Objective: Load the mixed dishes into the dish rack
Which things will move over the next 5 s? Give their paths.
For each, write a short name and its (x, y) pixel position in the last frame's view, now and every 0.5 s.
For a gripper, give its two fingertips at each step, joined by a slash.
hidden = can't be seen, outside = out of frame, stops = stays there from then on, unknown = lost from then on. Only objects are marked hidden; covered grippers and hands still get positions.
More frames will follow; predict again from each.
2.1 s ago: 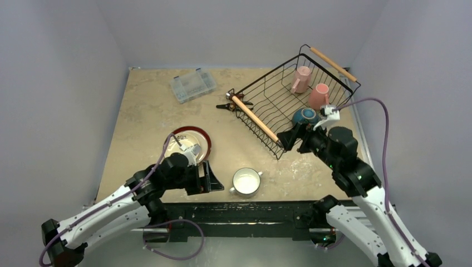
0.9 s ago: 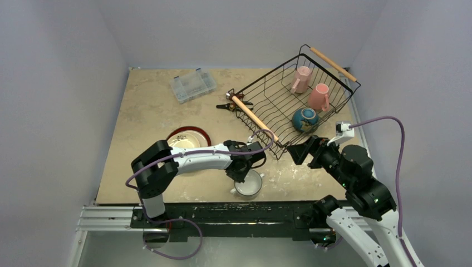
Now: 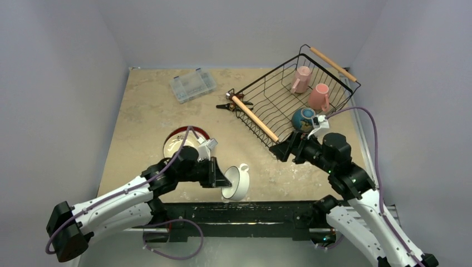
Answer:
white two-handled bowl: (236, 183) (229, 161) (216, 150) (209, 149) (206, 147) (215, 138) (253, 114) (275, 103) (278, 94) (279, 95) (283, 97)
robot's left gripper: (231, 184)/(231, 184) (234, 161)/(234, 160) (231, 149)/(231, 149) (223, 149)/(223, 149) (219, 147)/(219, 147) (222, 156)/(213, 155) (218, 164)/(209, 162) (192, 166)/(193, 168) (181, 179)/(187, 178) (176, 181)/(182, 179) (174, 181)/(181, 179)
robot's right gripper: (271, 148)/(285, 147) (256, 162)/(260, 155) (227, 184)/(228, 175) (217, 172)/(217, 167) (212, 168)/(213, 168) (218, 161)/(218, 160) (247, 138)/(248, 137) (277, 121)/(278, 121) (281, 107)/(282, 107) (280, 106)/(281, 106) (283, 108)/(284, 108)

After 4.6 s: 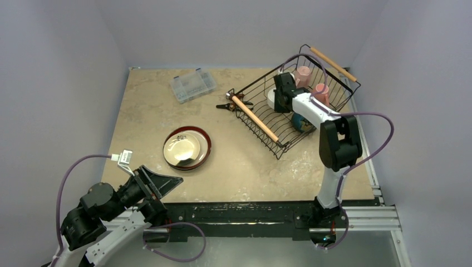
small cream plate: (182, 149) (182, 149) (182, 149) (182, 149) (182, 149) hidden (182, 149) (182, 148) (181, 145) hidden (199, 157)
robot's left gripper: (176, 180)/(182, 179) (174, 181)/(181, 179) (179, 180)/(187, 178) (192, 182)/(203, 178) (199, 183)/(213, 180) (187, 154)/(205, 159) (191, 149)/(202, 156) (190, 151)/(197, 157) (193, 151)/(193, 151) (192, 155)/(192, 155) (198, 167)/(198, 167)
robot's right gripper: (280, 109)/(280, 109) (284, 107)/(285, 107) (281, 101)/(291, 102) (274, 117)/(291, 116) (276, 143)/(289, 137) (275, 141)/(289, 135) (278, 143)/(292, 137) (278, 143)/(292, 137) (279, 144)/(294, 138) (276, 143)/(290, 139) (264, 150)/(276, 147)

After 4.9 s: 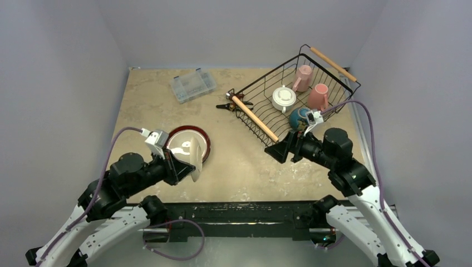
small cream plate: (196, 159) (212, 148) (217, 139) (217, 137) (224, 133) (249, 104) (291, 121) (291, 126) stops
robot's left gripper: (195, 167)/(195, 167) (206, 159)/(206, 159) (199, 149)/(199, 149) (199, 149)/(199, 149) (202, 151)/(202, 151) (192, 162)/(194, 161) (185, 171)/(191, 169) (184, 173)/(189, 172) (183, 175)/(189, 173) stops
robot's right gripper: (266, 149)/(278, 145) (246, 162)/(251, 156) (242, 160)/(235, 156) (241, 149)/(233, 148) (235, 145)/(235, 145) (256, 104)/(256, 104) (288, 121)/(288, 121) (288, 123)/(288, 123) (290, 128)/(291, 128) (287, 122)/(292, 128) (287, 118)/(299, 125)

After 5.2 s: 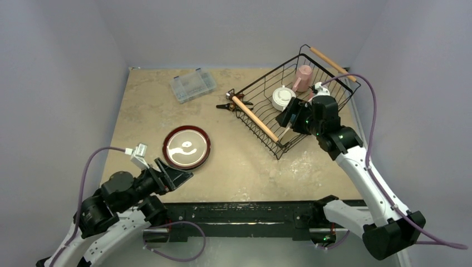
robot's left gripper: (182, 177)/(191, 174) (173, 172)/(192, 168) (161, 169)/(176, 154) (169, 166)/(176, 152) (166, 164)/(174, 153) (157, 152)/(169, 142) (161, 148)/(174, 140) (164, 148)/(176, 140) (164, 154)/(177, 145) (151, 154)/(167, 145) (156, 156)/(171, 147)
robot's right gripper: (278, 117)/(293, 122) (263, 146)/(272, 140) (265, 160)/(271, 151) (264, 162)/(270, 154) (229, 162)/(238, 156) (195, 153)/(205, 150) (206, 144)/(208, 144) (209, 136)/(209, 136) (206, 138)/(206, 138) stops

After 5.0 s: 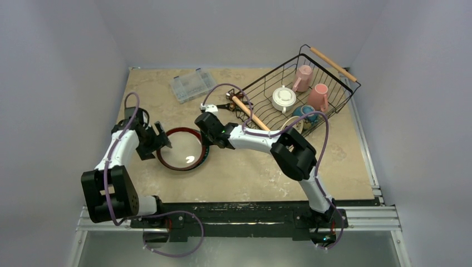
large red-rimmed plate: (181, 148) (181, 148) (182, 148) (184, 144) (188, 141) (188, 142) (190, 143) (197, 142) (212, 147) (220, 163) (220, 175)
robot's left gripper: (156, 157)/(170, 147) (160, 156)/(169, 150) (164, 158)/(171, 153) (166, 149)/(172, 145) (174, 145)/(179, 140) (174, 145)/(175, 144) (170, 151)/(172, 150) (178, 148)/(180, 148) (196, 148)/(196, 148) (202, 158)/(203, 159) (202, 168)/(202, 170)
robot's right gripper: (203, 139)/(203, 139) (203, 138)/(203, 138) (203, 137)/(203, 137) (204, 136)/(204, 136) (207, 135)/(207, 135) (207, 137)/(207, 137) (206, 140)/(207, 140) (219, 133)/(231, 129) (241, 141)/(258, 130) (233, 164)/(244, 150) (228, 183)/(230, 172)

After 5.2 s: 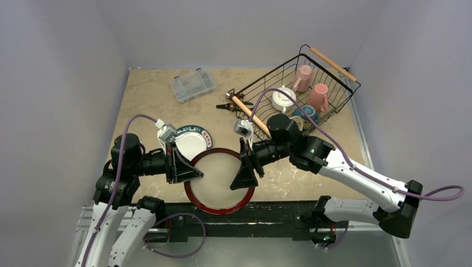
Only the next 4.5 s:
large red-rimmed plate: (220, 181) (220, 182) (220, 183) (237, 173) (262, 113) (268, 107) (269, 119) (274, 121) (280, 118) (283, 118)
robot's left gripper: (202, 171)/(202, 173) (202, 174)/(202, 175) (203, 173)/(204, 174) (199, 162)/(205, 171) (170, 144)/(187, 150) (166, 145)/(184, 149) (164, 144)/(182, 148) (176, 141)/(192, 148) (221, 109)/(231, 129) (266, 105)/(270, 127)
robot's right gripper: (231, 188)/(231, 177) (235, 170)/(236, 164) (233, 179)/(233, 175) (239, 171)/(240, 168) (275, 111)/(277, 107) (272, 90)/(274, 87) (278, 104)/(278, 100) (290, 103)/(290, 100) (289, 106)/(289, 102) (289, 117)/(289, 113)

